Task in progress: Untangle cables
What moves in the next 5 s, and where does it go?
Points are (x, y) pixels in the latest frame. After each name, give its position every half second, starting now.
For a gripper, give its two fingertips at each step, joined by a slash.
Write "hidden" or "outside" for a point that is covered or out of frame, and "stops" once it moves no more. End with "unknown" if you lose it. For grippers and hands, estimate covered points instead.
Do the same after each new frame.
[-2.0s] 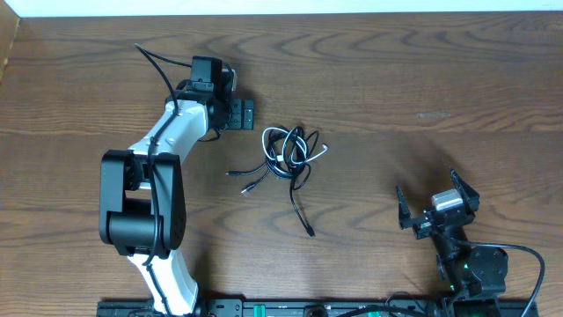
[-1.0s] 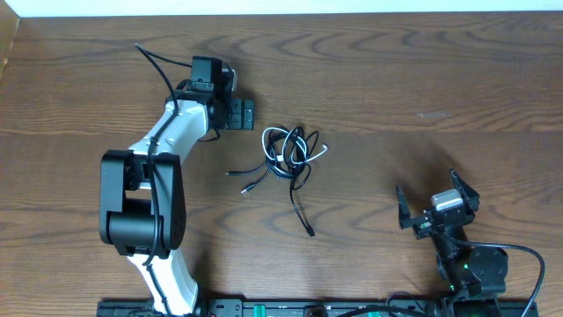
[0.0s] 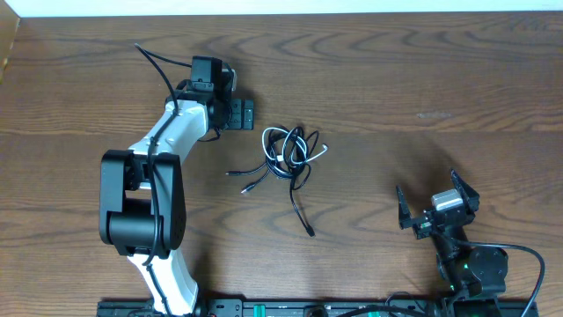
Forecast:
black cable: (287, 164) (287, 164) (287, 164) (287, 164) (287, 164) (287, 164) (287, 164) (287, 164) (287, 164) (292, 172) (299, 186)
white cable: (289, 150) (289, 150) (289, 150) (289, 150) (289, 150) (289, 150) (289, 150) (289, 150) (289, 150) (295, 158) (305, 173)
left gripper: (252, 106)/(252, 123) (252, 106)/(252, 123) (252, 106)/(252, 123) (253, 113)/(252, 131) (243, 131)/(242, 149) (225, 155)/(226, 172) (207, 178)/(209, 195) (228, 165)/(230, 183) (259, 143)/(259, 161) (278, 146)/(277, 162) (290, 166)/(286, 177)
right gripper: (397, 185)/(451, 168) (397, 185)/(451, 168) (397, 185)/(451, 168) (397, 185)/(451, 168) (392, 192)/(443, 176) (385, 204)/(430, 189) (378, 216)/(417, 202) (377, 220)/(402, 209) (378, 222)/(386, 215) (377, 219)/(379, 214) (376, 214)/(378, 209)

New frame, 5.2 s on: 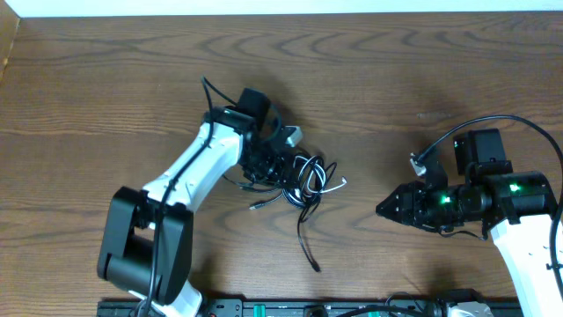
black cable: (303, 191) (303, 192) (303, 192) (311, 205) (315, 216) (317, 223) (324, 222) (326, 220) (323, 219) (322, 218) (326, 216)
white cable: (310, 179) (310, 180) (310, 180) (317, 193) (320, 205) (321, 212) (328, 211) (331, 210) stops
left gripper: (295, 173)/(289, 183) (295, 179)/(289, 188) (295, 180)/(290, 188) (306, 191)/(301, 197) (311, 203)/(306, 208) (311, 210)/(305, 215) (316, 210)/(311, 214) stops
right gripper: (376, 211)/(377, 207) (368, 204)/(369, 199) (358, 210)/(359, 205) (344, 201)/(346, 191) (332, 191)/(334, 181) (328, 187)/(330, 180) (332, 189)/(333, 180) (334, 191)/(335, 182) (337, 191)/(338, 183) (341, 191)/(342, 185) (350, 189)/(351, 184)

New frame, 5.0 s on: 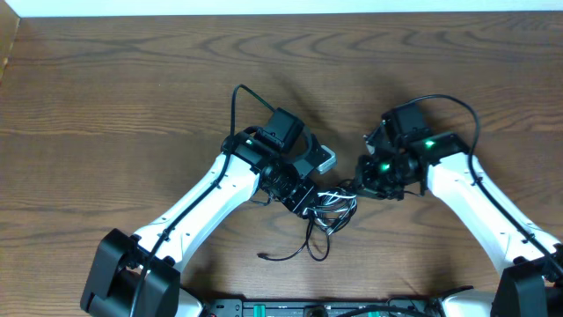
black cable: (326, 216) (325, 214) (320, 211) (322, 217) (322, 217) (322, 217) (322, 217) (322, 217) (322, 217) (321, 210) (324, 204)
white cable: (333, 208) (332, 204) (325, 199) (328, 202) (328, 201) (328, 201) (328, 201) (328, 201) (328, 201) (325, 193) (329, 187)
left gripper: (318, 209)/(312, 213) (317, 208)/(311, 212) (316, 203)/(311, 209) (318, 203)/(313, 208) (319, 202)/(314, 207) (319, 202)/(314, 207) (319, 202)/(314, 207) (319, 202)/(314, 207) (319, 202)/(314, 207) (322, 197)/(317, 203) (330, 195)/(325, 200)
right gripper: (350, 189)/(351, 184) (365, 181)/(367, 176) (348, 200)/(351, 194) (328, 194)/(331, 184) (325, 193)/(328, 183) (325, 193)/(327, 183) (325, 193)/(327, 183) (325, 193)/(327, 183) (321, 196)/(324, 187) (322, 185)/(324, 178) (328, 183)/(330, 176)

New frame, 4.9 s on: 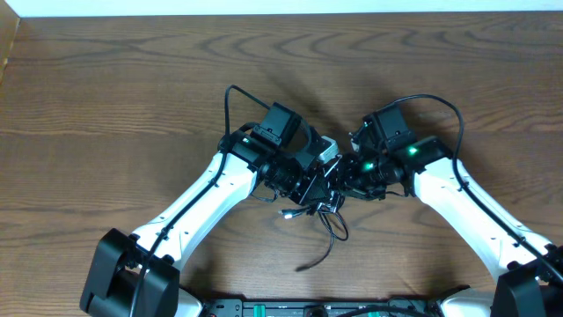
black cable: (324, 204) (326, 202) (331, 210) (336, 203) (340, 196) (343, 197) (340, 216) (327, 232) (321, 214) (316, 196) (307, 188)
white cable: (329, 187) (331, 186) (333, 193) (335, 189) (340, 188) (350, 186) (352, 206) (341, 220) (331, 201) (322, 182) (310, 175)
left gripper: (330, 195)/(325, 200) (333, 195)/(327, 201) (321, 207)/(316, 212) (315, 206)/(310, 210) (313, 205)/(308, 210) (322, 208)/(316, 213) (331, 223)/(326, 228) (326, 227)/(320, 231) (322, 202)/(318, 207) (319, 177)/(316, 182) (312, 165)/(310, 170)
right gripper: (327, 183)/(329, 176) (330, 180)/(332, 174) (338, 188)/(340, 181) (347, 182)/(347, 177) (347, 176)/(348, 171) (360, 164)/(361, 159) (374, 168)/(367, 155) (376, 184)/(361, 160) (352, 194)/(345, 175) (328, 203)/(328, 189) (311, 211)/(316, 200)

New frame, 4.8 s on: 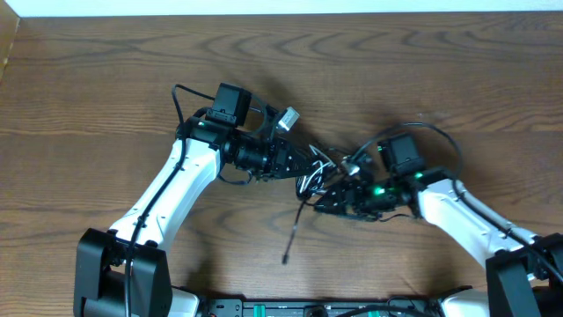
black cable: (312, 186) (299, 192) (293, 195) (293, 196) (292, 196) (292, 197) (294, 196) (288, 195) (278, 195) (269, 198) (280, 211)
white cable: (316, 171) (301, 181) (295, 186) (295, 187) (295, 188) (295, 188) (296, 187) (290, 188) (279, 190) (268, 194) (271, 208)
left gripper: (317, 162)/(315, 167) (305, 168)/(302, 174) (300, 172)/(297, 177) (299, 174)/(297, 179) (300, 174)/(297, 180) (299, 175)/(297, 180) (300, 174)/(297, 179) (289, 173)/(286, 179) (271, 173)/(266, 180) (258, 168)/(247, 181) (262, 169)/(234, 192)
right gripper: (314, 209)/(318, 198) (305, 216)/(312, 203) (301, 218)/(310, 204) (301, 218)/(310, 204) (302, 218)/(310, 204) (309, 213)/(323, 187) (318, 206)/(339, 180) (323, 210)/(343, 187) (324, 222)/(340, 199) (327, 234)/(340, 211) (346, 244)/(355, 220)

